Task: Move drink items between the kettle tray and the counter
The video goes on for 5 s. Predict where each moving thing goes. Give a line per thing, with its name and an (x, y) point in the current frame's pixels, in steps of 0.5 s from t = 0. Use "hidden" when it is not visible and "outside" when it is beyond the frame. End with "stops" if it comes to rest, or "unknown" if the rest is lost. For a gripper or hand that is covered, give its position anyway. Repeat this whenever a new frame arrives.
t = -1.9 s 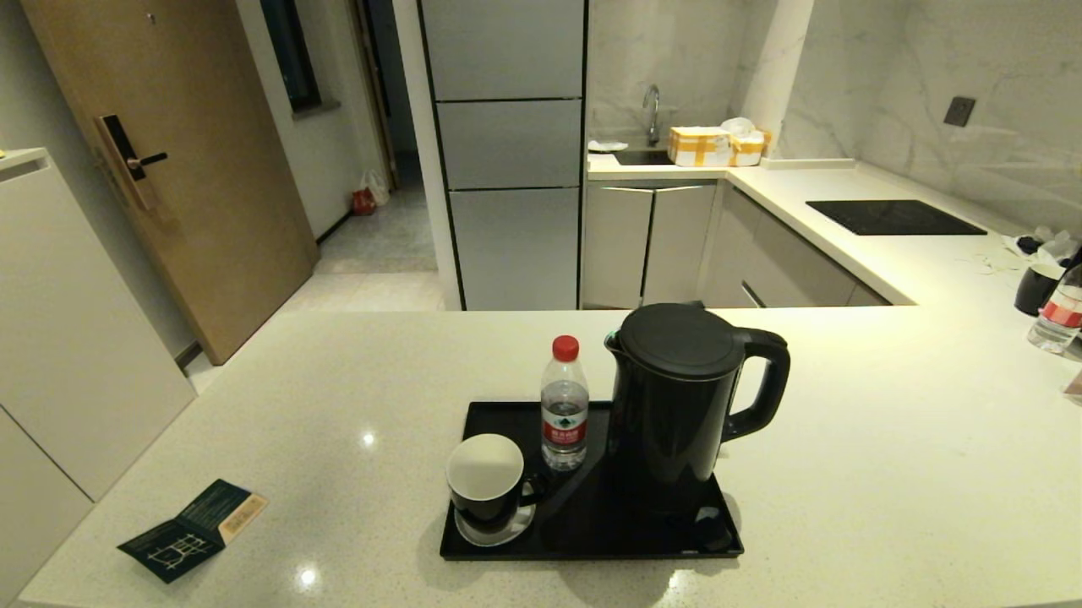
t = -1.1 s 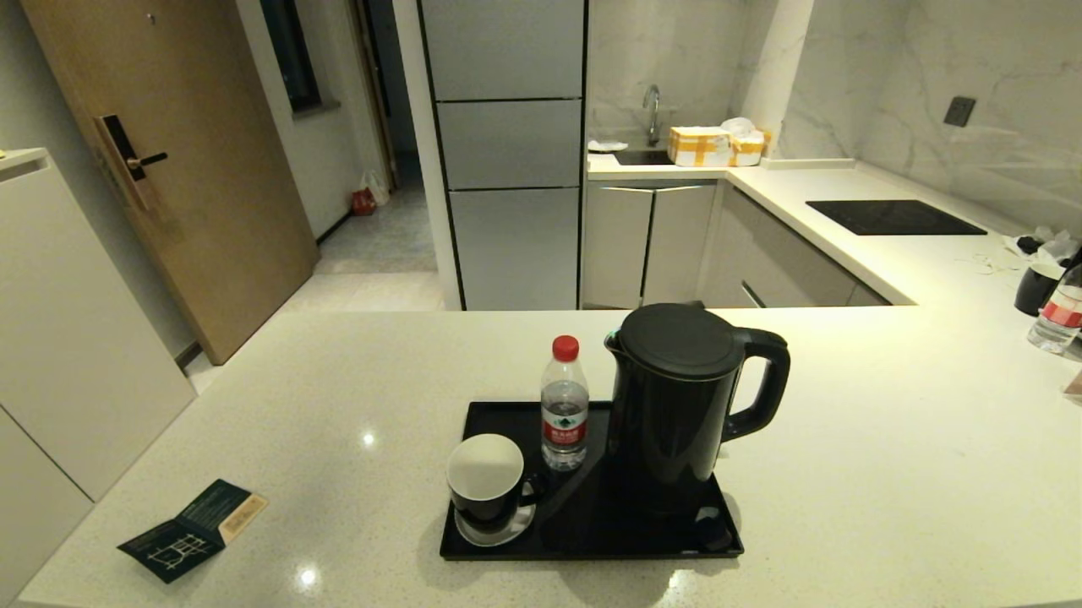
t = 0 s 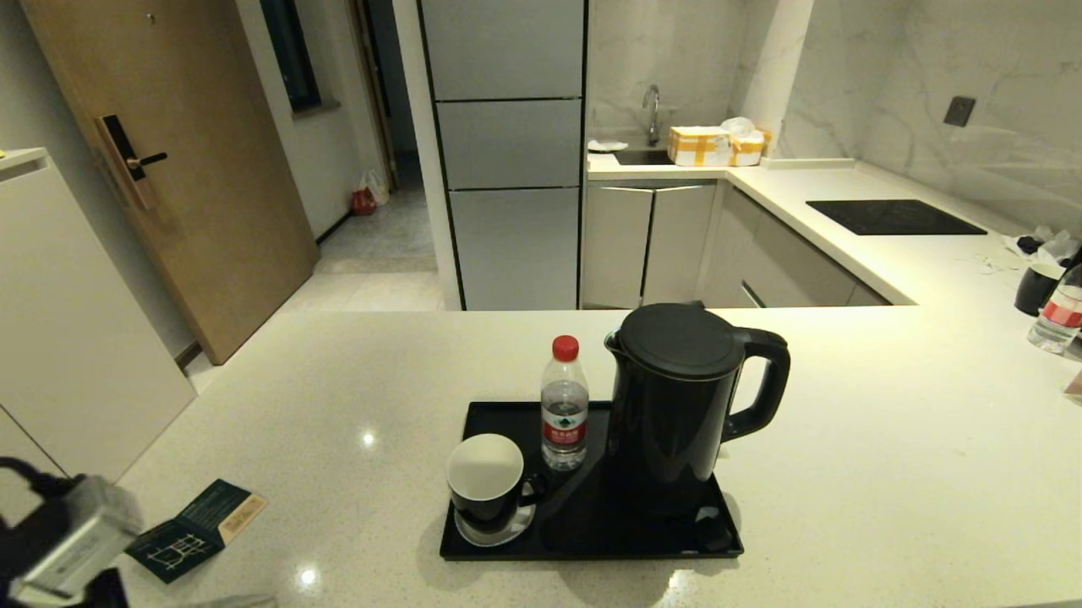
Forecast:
robot's left gripper: outside (345, 567) (389, 543) (402, 550) (419, 541) (445, 495) (451, 502) (470, 487) (481, 483) (488, 475) (489, 469)

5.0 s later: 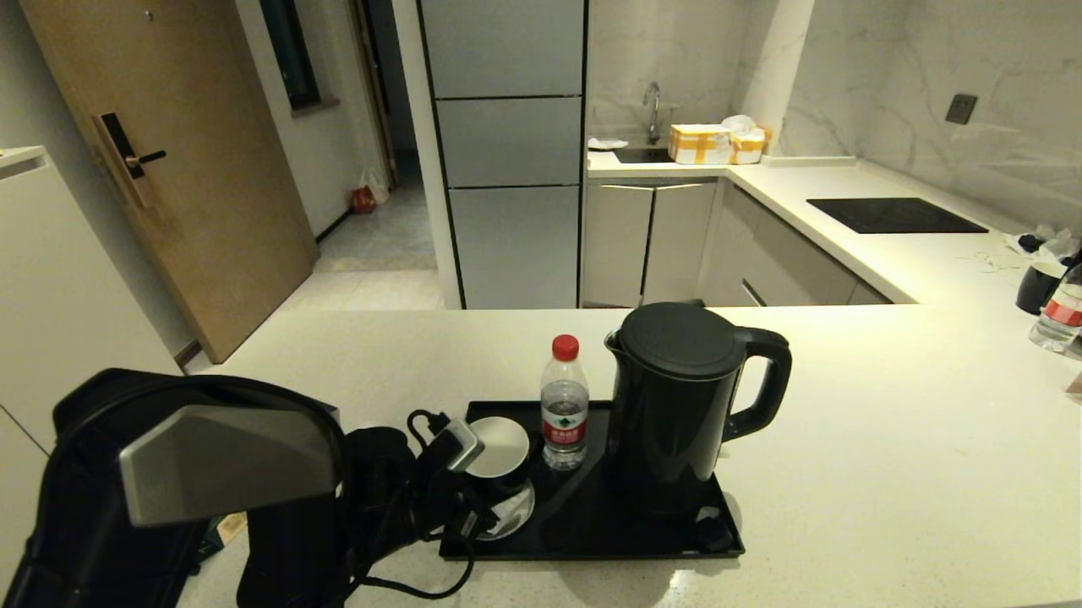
black mug with white interior: (497, 461) (497, 461) (497, 461) (496, 457) (497, 455) (494, 443) (468, 424) (426, 412) (386, 419) (374, 428) (378, 432)
robot's left gripper: (489, 469) (487, 469) (489, 466) (488, 464) (489, 466) (488, 462) (475, 436) (421, 422) (384, 430) (378, 445) (379, 454)

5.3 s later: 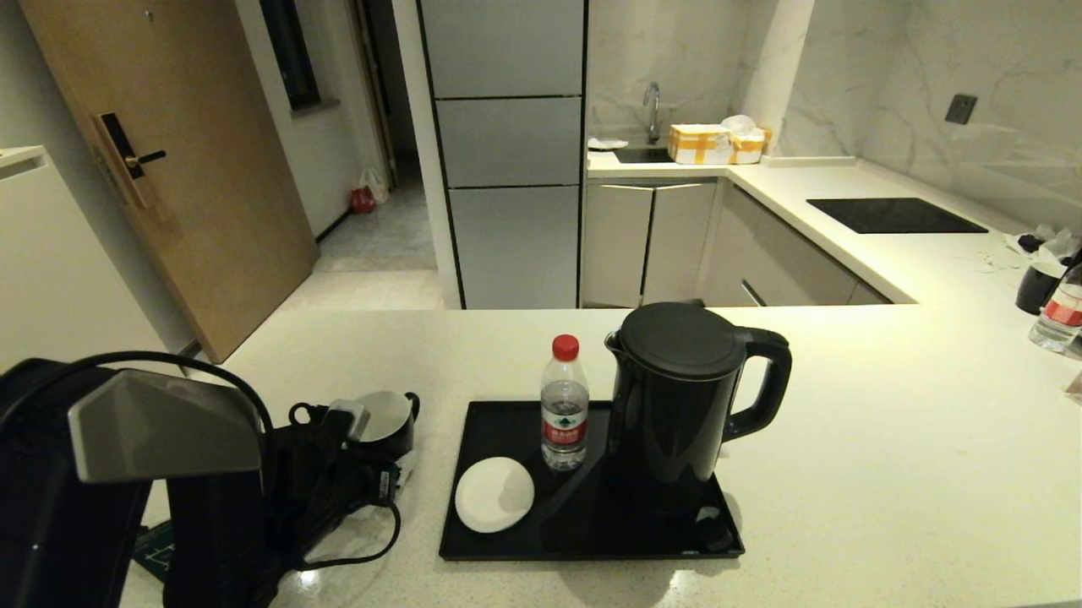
robot's left gripper: (379, 454) (378, 454) (372, 458) (364, 465) (341, 442) (253, 405) outside outside outside (163, 559) (366, 450)

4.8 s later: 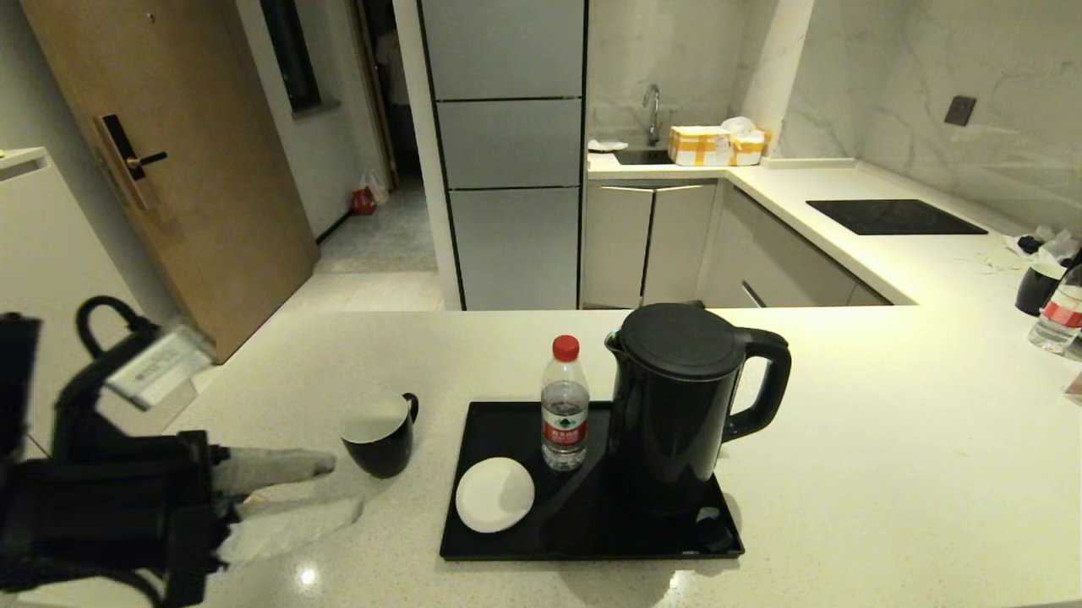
water bottle with red cap: (565, 407) (565, 407) (565, 407) (565, 407) (565, 407) (565, 407) (563, 406) (558, 402) (553, 390) (499, 388) (395, 429)
robot's left gripper: (308, 482) (428, 405) (497, 375) (508, 390) (538, 384) (548, 388) (550, 387) (554, 386) (556, 382) (513, 362) (365, 410)

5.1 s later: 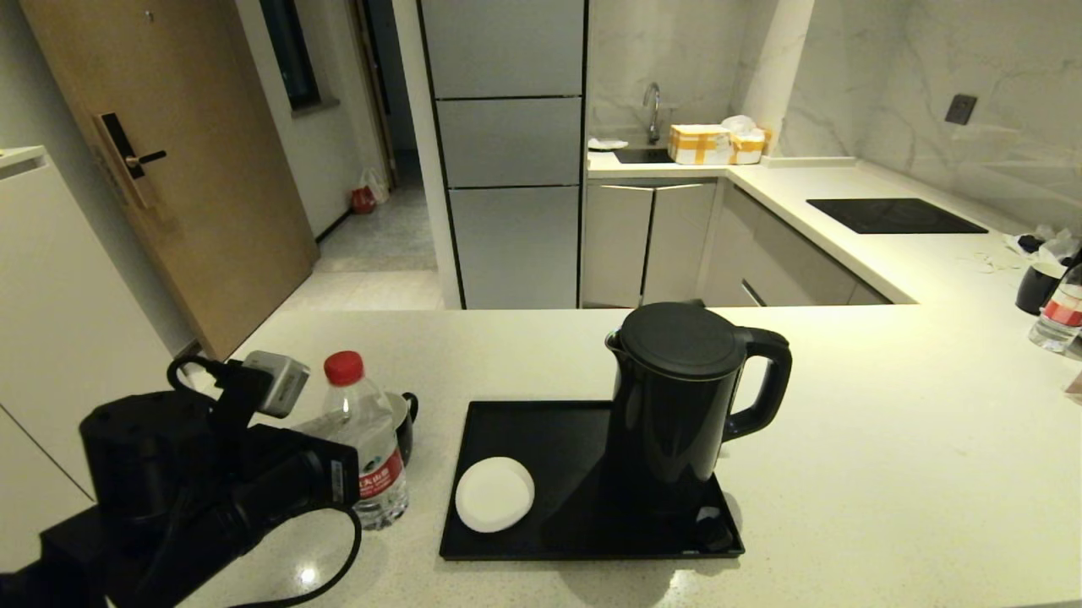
water bottle with red cap: (365, 444) (319, 463) (221, 471) (160, 459) (156, 475) (159, 476) (161, 478) (166, 478) stops
robot's left gripper: (351, 426) (311, 451) (207, 457) (145, 444) (152, 469) (158, 472) (161, 476) (168, 481) (161, 479) (121, 430) (115, 341)

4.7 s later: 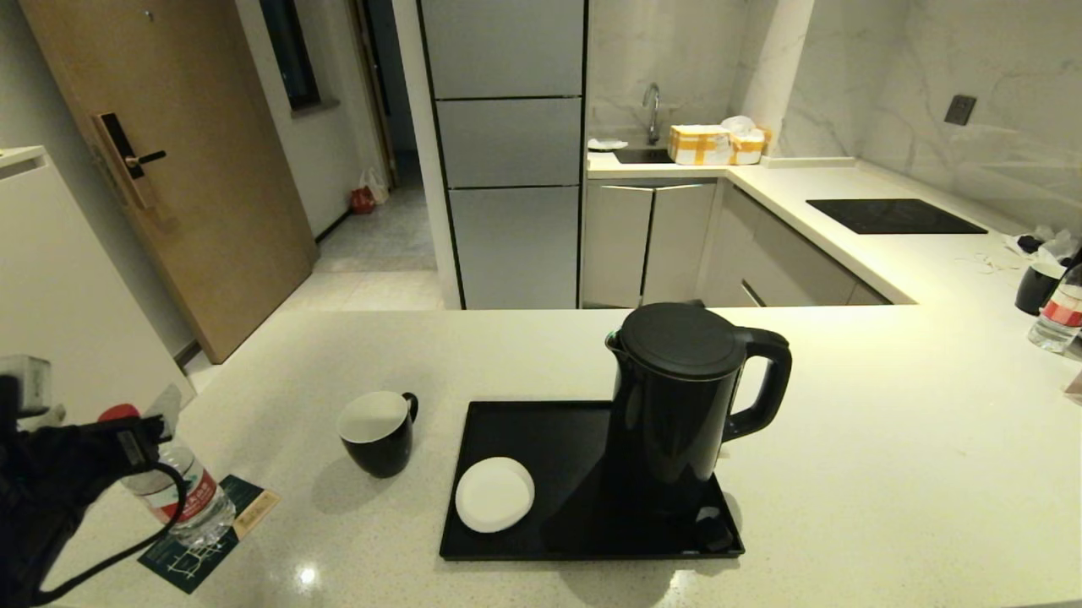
robot's left gripper: (109, 410) (163, 321) (271, 372) (251, 426) outside outside outside outside stops
robot's right gripper: outside outside outside outside outside outside outside outside outside outside (1026, 603)

